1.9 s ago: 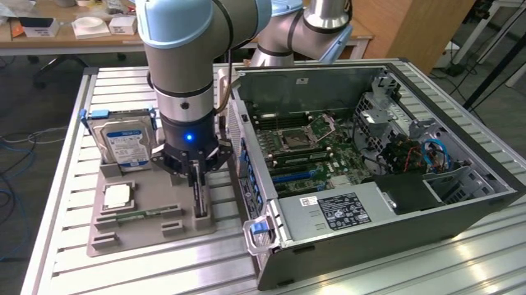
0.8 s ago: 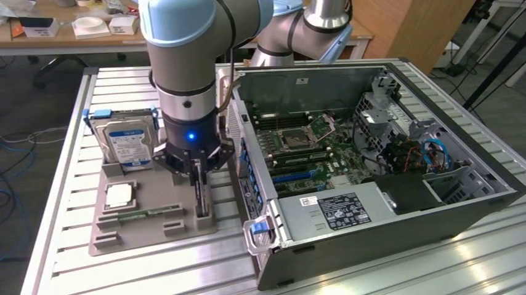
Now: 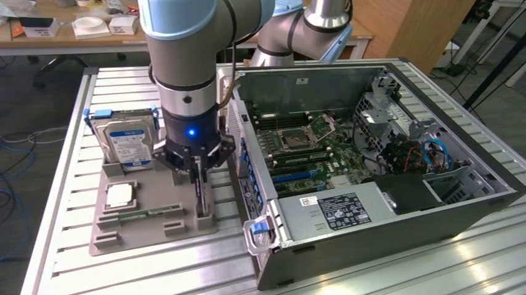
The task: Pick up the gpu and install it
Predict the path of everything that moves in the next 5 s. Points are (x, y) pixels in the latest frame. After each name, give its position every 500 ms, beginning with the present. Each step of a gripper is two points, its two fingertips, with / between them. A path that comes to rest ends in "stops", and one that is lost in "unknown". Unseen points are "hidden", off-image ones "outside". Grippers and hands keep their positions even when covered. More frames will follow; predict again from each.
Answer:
graphics card: (199, 183) (199, 181) (198, 178) (198, 176) (197, 173) (197, 170) (197, 167) (197, 165) (197, 162) (196, 160) (196, 156)
gripper: (204, 180)/(194, 180) (204, 178)/(194, 179) (203, 176)/(194, 177) (203, 173)/(194, 174) (203, 171)/(193, 172) (203, 168)/(193, 169) (203, 166)/(193, 167) (202, 163)/(193, 164) (202, 161)/(192, 162) (202, 159)/(192, 159) (202, 155)/(192, 156)

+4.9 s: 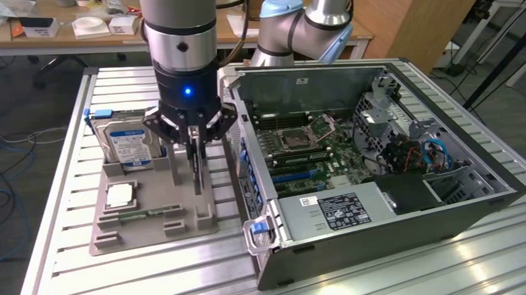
graphics card: (196, 157) (196, 153) (196, 149) (196, 145) (195, 141) (194, 137) (194, 133) (194, 127) (193, 123) (193, 119) (192, 115)
gripper: (202, 156)/(192, 157) (201, 152)/(191, 153) (201, 149)/(191, 150) (201, 145)/(190, 146) (201, 142)/(190, 142) (200, 137)/(189, 138) (200, 133)/(189, 134) (200, 129)/(188, 129) (199, 124)/(188, 125) (199, 120)/(187, 120) (199, 115)/(187, 116)

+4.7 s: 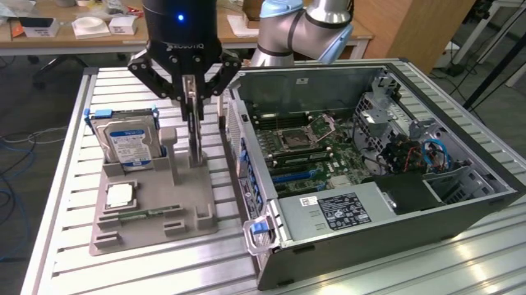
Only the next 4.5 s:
graphics card: (192, 117) (192, 113) (192, 109) (192, 105) (191, 104) (191, 104) (192, 104) stops
gripper: (199, 118)/(187, 119) (198, 113)/(187, 114) (198, 109)/(186, 109) (198, 104)/(186, 105) (198, 103)/(185, 104) stops

